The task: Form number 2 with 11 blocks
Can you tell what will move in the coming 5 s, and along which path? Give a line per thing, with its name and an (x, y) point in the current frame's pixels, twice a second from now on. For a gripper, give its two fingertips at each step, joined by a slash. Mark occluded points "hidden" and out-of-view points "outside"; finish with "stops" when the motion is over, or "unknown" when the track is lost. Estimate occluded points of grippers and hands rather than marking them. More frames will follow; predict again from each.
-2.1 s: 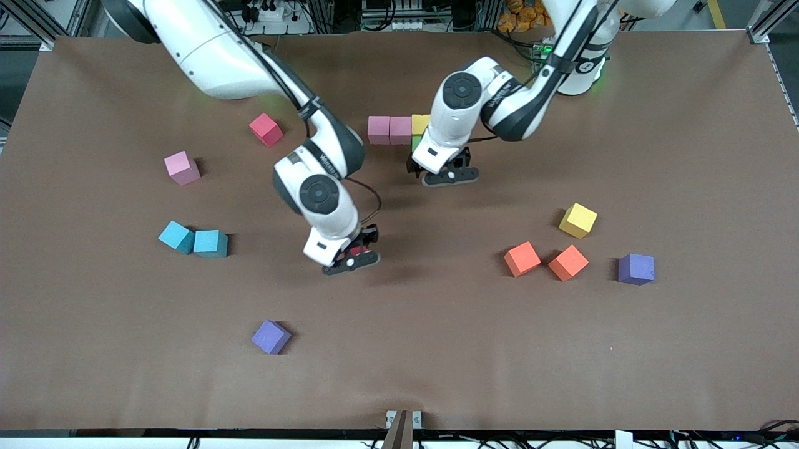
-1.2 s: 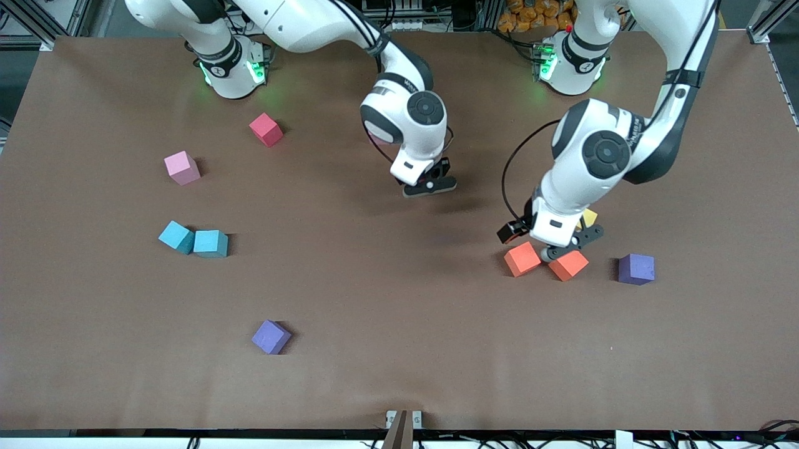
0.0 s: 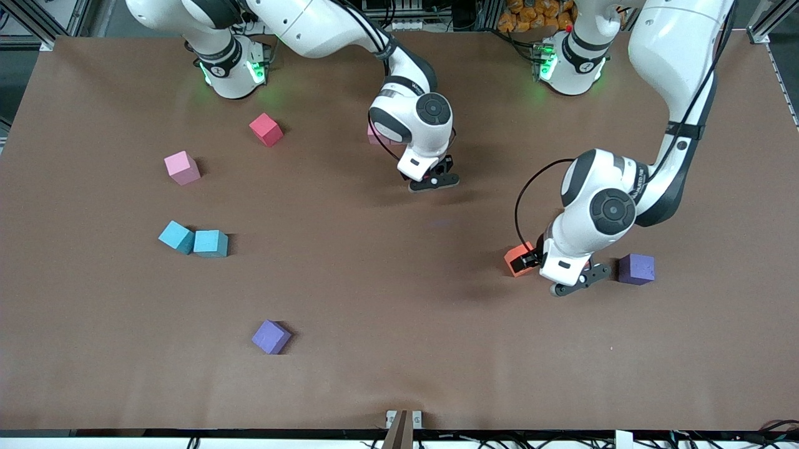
orange cube: (522, 259) (522, 259) (522, 259) (522, 259) (522, 260) (522, 261) (522, 261) (523, 264) (524, 269) (522, 271) (505, 264)
robot's left gripper: (519, 267)/(551, 253) (515, 268)/(545, 254) (514, 268)/(545, 254) (512, 267)/(542, 254) (509, 267)/(539, 254) (508, 266)/(537, 253) (513, 266)/(531, 258) (513, 273)/(532, 265) (515, 275)/(535, 268) (514, 276)/(535, 268) (498, 271)/(517, 261)
robot's right gripper: (415, 180)/(433, 177) (416, 179)/(434, 176) (416, 179)/(434, 176) (416, 179)/(434, 176) (416, 178)/(434, 175) (416, 178)/(433, 175) (414, 178)/(434, 174) (409, 177)/(438, 172) (410, 175)/(441, 170) (399, 188)/(432, 185) (350, 240)/(386, 241)

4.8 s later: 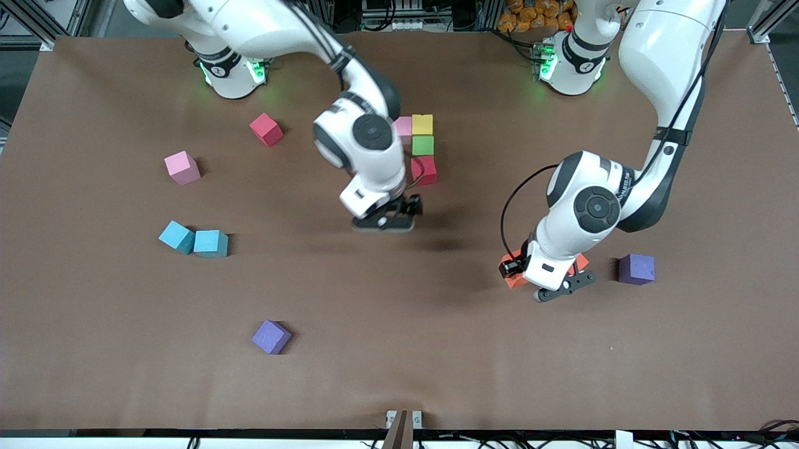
orange cube: (517, 271) (486, 254) (442, 228) (407, 202) (389, 182) (381, 174) (383, 171) (389, 170) (393, 168) (397, 166) (399, 166)
robot's left gripper: (508, 274)/(528, 266) (478, 260)/(497, 249) (433, 235)/(451, 222) (401, 209)/(415, 192) (382, 189)/(389, 169) (377, 185)/(381, 166) (383, 181)/(385, 163) (388, 177)/(389, 159) (394, 177)/(394, 159) stops
robot's right gripper: (374, 219)/(409, 219) (308, 265)/(345, 267) (287, 275)/(323, 276) (279, 279)/(315, 280) (267, 283)/(304, 285) (232, 289)/(267, 296) (214, 297)/(248, 307) (225, 319)/(258, 330) (235, 336)/(266, 348) (242, 344)/(272, 356) (248, 342)/(277, 354)

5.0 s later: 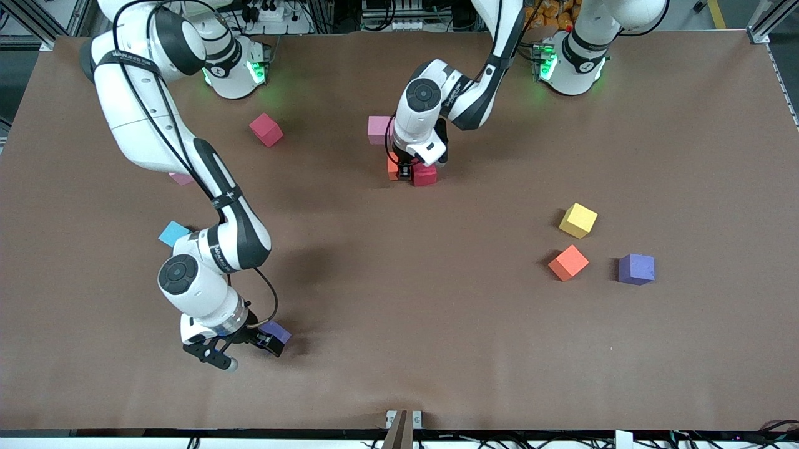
purple cube: (271, 337) (271, 337) (271, 336) (269, 335) (267, 332) (265, 329) (262, 327) (280, 314) (308, 295) (328, 264) (342, 227)
robot's left gripper: (400, 176)/(399, 158) (400, 176)/(400, 158) (400, 177)/(399, 159) (400, 178)/(399, 161) (401, 180)/(400, 163) (402, 183)/(401, 162) (395, 186)/(394, 159) (396, 190)/(395, 161) (404, 203)/(403, 171) (466, 232)/(469, 195) (544, 250)/(558, 216)
robot's right gripper: (248, 342)/(277, 354) (252, 338)/(278, 353) (250, 332)/(275, 349) (251, 328)/(276, 346) (251, 326)/(276, 343) (246, 321)/(271, 339) (246, 324)/(265, 339) (253, 322)/(268, 334) (289, 299)/(304, 311) (325, 266)/(340, 278) (330, 216)/(343, 229)

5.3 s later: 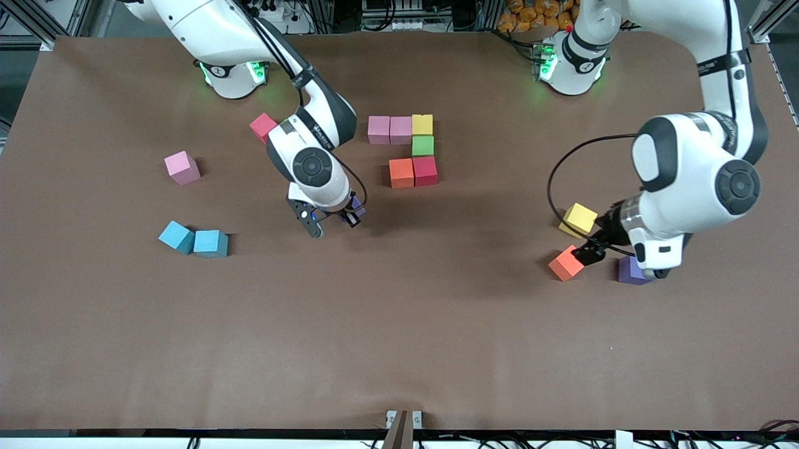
orange cube: (568, 263) (568, 263) (568, 263) (568, 263) (568, 263) (567, 263) (567, 264) (566, 264) (554, 264) (537, 263) (521, 262)
purple cube: (351, 208) (362, 200) (367, 192) (371, 183) (375, 177) stops
robot's left gripper: (574, 254)/(594, 225) (593, 270)/(618, 246) (578, 279)/(604, 257) (576, 281)/(601, 259) (570, 280)/(594, 258) (566, 279)/(589, 258) (557, 278)/(581, 257) (555, 274)/(575, 257) (555, 274)/(569, 261) (535, 274)/(551, 262) (511, 271)/(529, 261)
robot's right gripper: (340, 203)/(350, 218) (358, 189)/(366, 205) (363, 187)/(366, 204) (364, 175)/(366, 192) (372, 171)/(373, 187) (373, 172)/(375, 188) (374, 171)/(375, 187) (373, 165)/(376, 189) stops

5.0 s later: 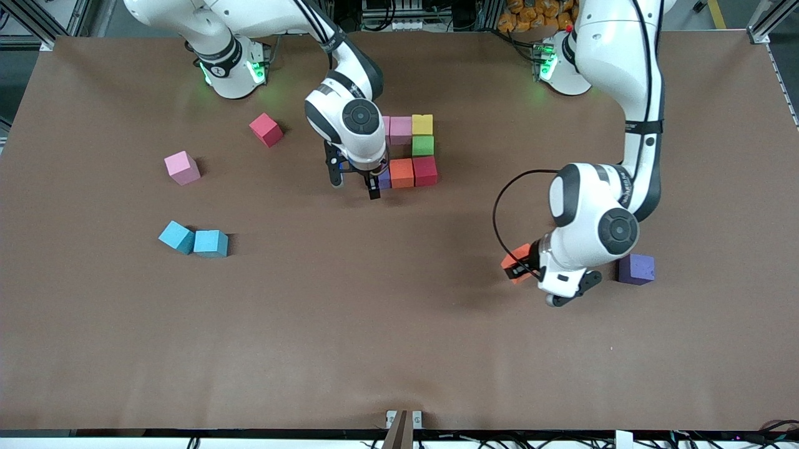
orange cube: (521, 262) (493, 255) (464, 246) (447, 241) hidden (407, 219) (398, 213) (394, 211) stops
robot's left gripper: (511, 271)/(528, 261) (479, 259)/(499, 252) (454, 250)/(476, 247) (426, 235)/(447, 234) (408, 228)/(428, 229) (388, 216)/(408, 215) (384, 213)/(404, 212) (375, 209)/(394, 207) stops
robot's right gripper: (367, 163)/(373, 192) (348, 186)/(358, 216) (292, 227)/(309, 257) (250, 244)/(271, 271) (202, 250)/(230, 270) (193, 257)/(228, 264) (182, 262)/(218, 261) (182, 262)/(218, 260) stops

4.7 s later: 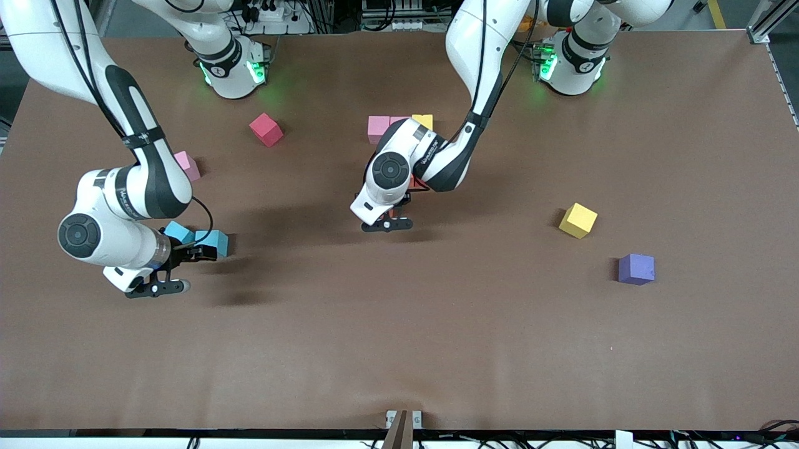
teal cube: (211, 243) (211, 243) (211, 243) (211, 243) (211, 243) (211, 243) (211, 243) (213, 243) (217, 250) (246, 254) (290, 257)
robot's left gripper: (371, 205)/(390, 204) (371, 205)/(390, 203) (372, 200)/(391, 199) (372, 200)/(391, 199) (369, 203)/(391, 201) (361, 204)/(392, 202) (358, 207)/(390, 206) (353, 214)/(387, 213) (393, 234)/(432, 228) (455, 254)/(494, 244) (506, 255)/(546, 245)
robot's right gripper: (178, 262)/(212, 257) (178, 262)/(213, 257) (178, 262)/(213, 257) (194, 260)/(226, 256) (179, 252)/(213, 247) (181, 253)/(215, 249) (192, 252)/(223, 248) (197, 248)/(226, 244) (204, 252)/(225, 249) (235, 259)/(257, 253) (279, 260)/(299, 254)

